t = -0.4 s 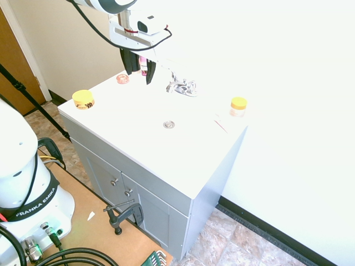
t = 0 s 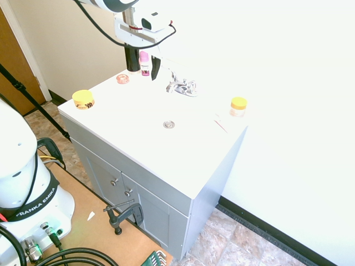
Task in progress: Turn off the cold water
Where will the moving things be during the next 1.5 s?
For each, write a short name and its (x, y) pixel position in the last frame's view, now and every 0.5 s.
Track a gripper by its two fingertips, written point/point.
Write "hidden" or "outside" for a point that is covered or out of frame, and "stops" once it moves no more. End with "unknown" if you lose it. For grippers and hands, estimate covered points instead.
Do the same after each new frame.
robot gripper: (135, 71)/(153, 80) (174, 73)/(190, 80) (182, 84)/(197, 91) (190, 88)/(205, 96)

